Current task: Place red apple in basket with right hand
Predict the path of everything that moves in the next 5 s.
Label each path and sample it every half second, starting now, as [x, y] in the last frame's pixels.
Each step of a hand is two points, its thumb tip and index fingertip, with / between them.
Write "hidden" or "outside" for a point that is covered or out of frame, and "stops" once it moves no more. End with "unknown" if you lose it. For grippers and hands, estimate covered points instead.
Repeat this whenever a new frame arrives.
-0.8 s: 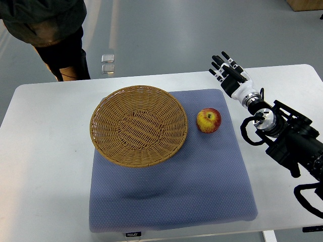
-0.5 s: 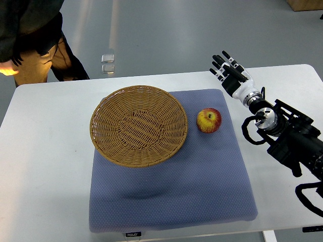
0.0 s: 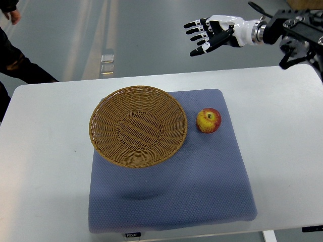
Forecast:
red-yellow apple: [208, 120] [208, 120] [208, 120] [208, 120] [208, 120] [210, 118] [209, 99] [175, 68] [121, 85] [146, 104] [147, 116]
black and white robot hand: [191, 54]/[184, 27] [222, 106]/[195, 88] [220, 116]/[197, 97] [218, 125]/[198, 105] [219, 130]/[200, 109] [220, 131]/[203, 107] [220, 110]/[202, 87] [189, 81]/[164, 54] [134, 98]/[111, 70] [157, 116]/[138, 91] [156, 128]/[139, 104]

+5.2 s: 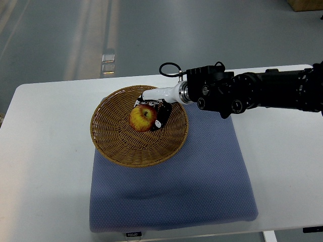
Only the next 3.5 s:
red-yellow apple: [143, 118] [141, 124] [140, 128] [139, 123] [142, 122] [151, 125] [151, 127] [152, 129]
black and white robot hand: [152, 130]/[135, 106] [151, 135]/[131, 112] [150, 138]/[128, 113] [125, 121]/[99, 92] [176, 16]/[181, 2] [230, 44]/[232, 33] [226, 46]/[229, 34] [224, 47]/[226, 36]

